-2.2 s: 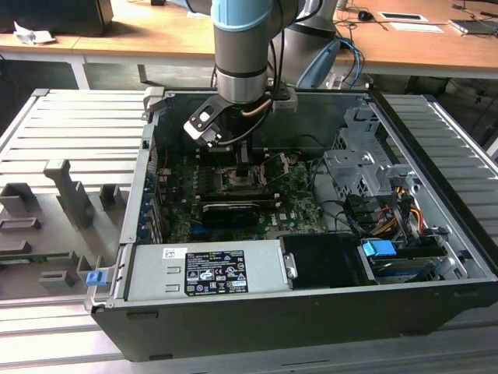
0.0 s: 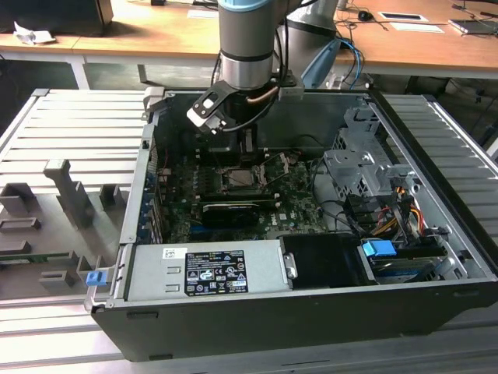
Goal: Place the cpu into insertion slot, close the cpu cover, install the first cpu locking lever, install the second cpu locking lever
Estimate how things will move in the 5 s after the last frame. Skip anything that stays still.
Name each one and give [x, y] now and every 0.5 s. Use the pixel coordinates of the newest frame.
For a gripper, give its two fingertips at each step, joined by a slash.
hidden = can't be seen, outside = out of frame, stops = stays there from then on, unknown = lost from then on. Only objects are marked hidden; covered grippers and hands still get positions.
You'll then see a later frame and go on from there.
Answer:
gripper: [246, 168]/[246, 168] [248, 167]/[248, 167] [249, 162]/[249, 162] [250, 159]/[250, 159] [256, 158]/[256, 158] [262, 158]/[262, 158] [266, 158]/[266, 158] [272, 158]/[272, 158] [280, 158]/[280, 157] [287, 158]/[287, 157] [293, 159]/[293, 159]

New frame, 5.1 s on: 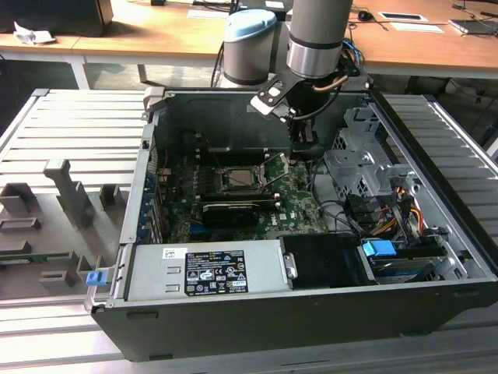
metal CPU socket cover: [273, 169] [273, 169] [273, 169] [271, 168] [270, 168] [270, 168] [269, 167] [266, 167] [263, 166] [258, 168] [252, 171]
gripper: [294, 159]/[294, 159] [296, 161]/[296, 161] [296, 164]/[296, 164] [290, 164]/[290, 164] [287, 164]/[287, 164] [287, 164]/[287, 164] [285, 164]/[285, 164] [281, 164]/[281, 164] [276, 165]/[276, 164] [264, 165]/[264, 165] [255, 166]/[255, 166]

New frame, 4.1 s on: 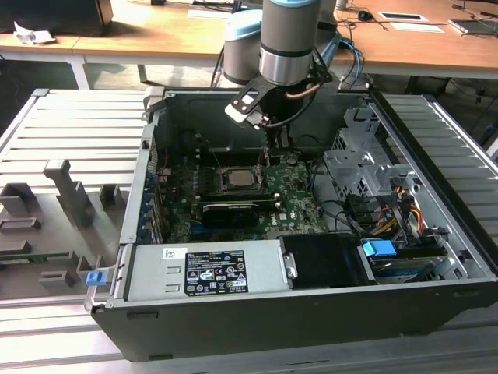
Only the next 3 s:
metal CPU socket cover: [262, 166] [256, 169] [251, 172] [245, 175] stops
gripper: [274, 165]/[274, 164] [262, 165]/[262, 165] [254, 167]/[254, 167] [251, 170]/[251, 169] stops

